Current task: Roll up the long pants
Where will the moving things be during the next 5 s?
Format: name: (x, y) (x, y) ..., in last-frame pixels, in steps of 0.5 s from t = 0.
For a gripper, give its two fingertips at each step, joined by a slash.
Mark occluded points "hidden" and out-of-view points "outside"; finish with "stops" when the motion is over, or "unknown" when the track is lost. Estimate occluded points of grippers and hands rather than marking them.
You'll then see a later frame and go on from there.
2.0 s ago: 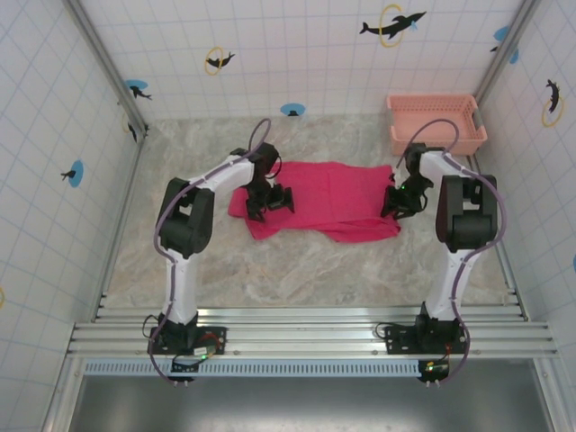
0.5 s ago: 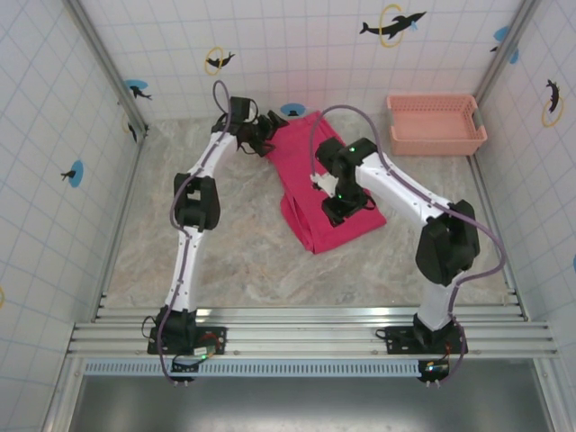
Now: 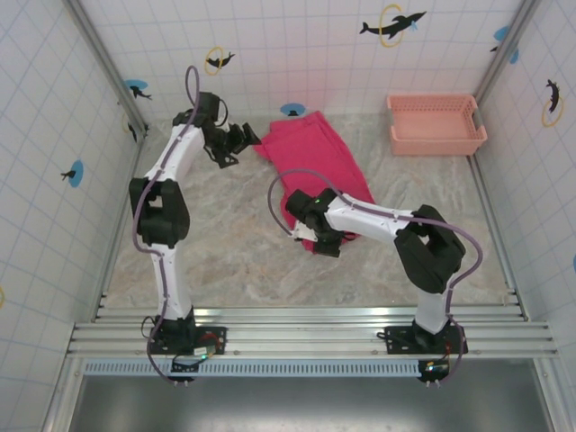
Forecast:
magenta long pants: (319, 184) (309, 183) (303, 183) (303, 183) (302, 182) (296, 202) (297, 201) (297, 200) (298, 200) (297, 198) (294, 191)
robot's left gripper: (240, 161)/(261, 144) (219, 208)/(246, 198) (213, 208)/(242, 214) (234, 226)/(260, 241) (234, 214)/(261, 229) (227, 208)/(253, 226) (227, 208)/(252, 228) (246, 215)/(255, 223) (267, 230)/(275, 236) (268, 231)/(270, 232) (256, 215)/(259, 217)
robot's right gripper: (332, 252)/(336, 235) (301, 254)/(304, 240) (289, 240)/(295, 224) (331, 251)/(337, 232) (326, 240)/(328, 232) (309, 259)/(310, 257) (306, 244)/(308, 244) (311, 241)/(313, 242) (311, 240)/(313, 241) (309, 236)/(311, 237) (331, 234)/(339, 231)

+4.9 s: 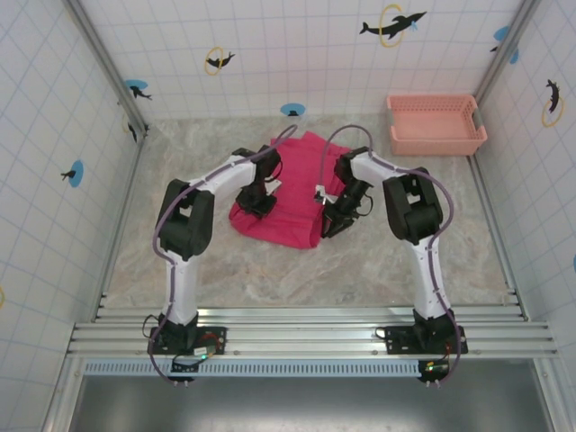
magenta long pants: (293, 191) (294, 191) (295, 191) (296, 195) (299, 201) (301, 208) (303, 212) (304, 212) (304, 212) (303, 209) (306, 207)
robot's left gripper: (257, 217)/(259, 218) (257, 215)/(261, 217) (256, 213)/(264, 218) (253, 212)/(266, 219) (227, 185)/(253, 193) (220, 185)/(247, 195) (240, 188)/(265, 202) (251, 208)/(274, 222) (252, 209)/(274, 222) (252, 209)/(274, 223) (246, 203)/(269, 216)
robot's right gripper: (323, 237)/(328, 237) (304, 243)/(309, 228) (288, 247)/(289, 233) (283, 237)/(284, 233) (279, 247)/(280, 245) (288, 222)/(289, 222) (304, 233)/(306, 234) (307, 231)/(313, 232) (298, 245)/(308, 225) (302, 253)/(306, 240) (299, 247)/(301, 243)

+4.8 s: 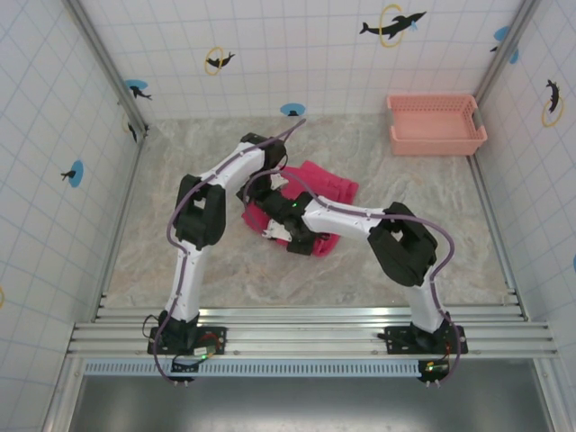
magenta long pants: (301, 207) (313, 207) (325, 208) (333, 208) (341, 210) (342, 210) (341, 208) (342, 203) (327, 207) (301, 217) (281, 226)
robot's left gripper: (250, 208)/(273, 222) (229, 180)/(256, 193) (242, 182)/(268, 195) (268, 185)/(294, 199) (277, 190)/(303, 200) (281, 193)/(307, 202) (280, 196)/(306, 203) (277, 199)/(303, 205) (259, 193)/(286, 202) (236, 177)/(266, 187) (244, 188)/(272, 201)
robot's right gripper: (304, 246)/(305, 241) (291, 242)/(293, 241) (312, 229)/(314, 230) (320, 230)/(321, 233) (320, 226)/(325, 232) (322, 218)/(347, 203) (308, 242)/(328, 218) (325, 239)/(337, 218) (313, 236)/(318, 232) (279, 238)/(283, 238) (290, 238)/(293, 240)

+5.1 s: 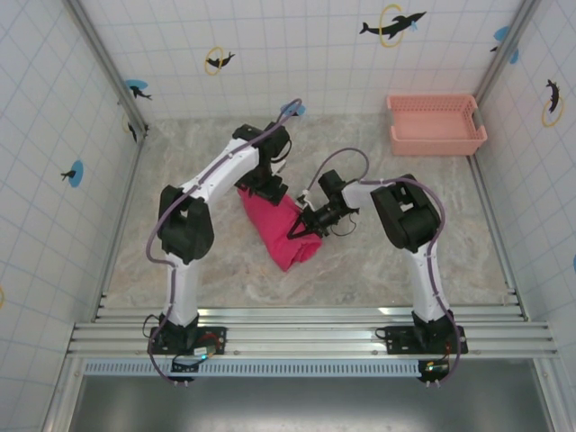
magenta long pants: (281, 226) (282, 226) (280, 225) (291, 209) (302, 194) (320, 164) (374, 92) (444, 86) (437, 113) stops
robot's left gripper: (247, 191)/(274, 204) (250, 207)/(276, 219) (250, 207)/(276, 219) (250, 206)/(276, 218) (251, 188)/(278, 196) (199, 141)/(232, 139) (207, 157)/(238, 155) (202, 160)/(234, 158) (200, 170)/(231, 168) (178, 188)/(209, 190) (196, 197)/(224, 204)
robot's right gripper: (289, 238)/(293, 241) (303, 226)/(323, 213) (280, 267)/(292, 238) (279, 254)/(290, 225) (287, 228)/(289, 224) (318, 180)/(322, 179) (381, 96)/(386, 97) (432, 87)/(435, 91) (417, 103)/(430, 126) (427, 109)/(455, 130) (404, 216)/(437, 218)

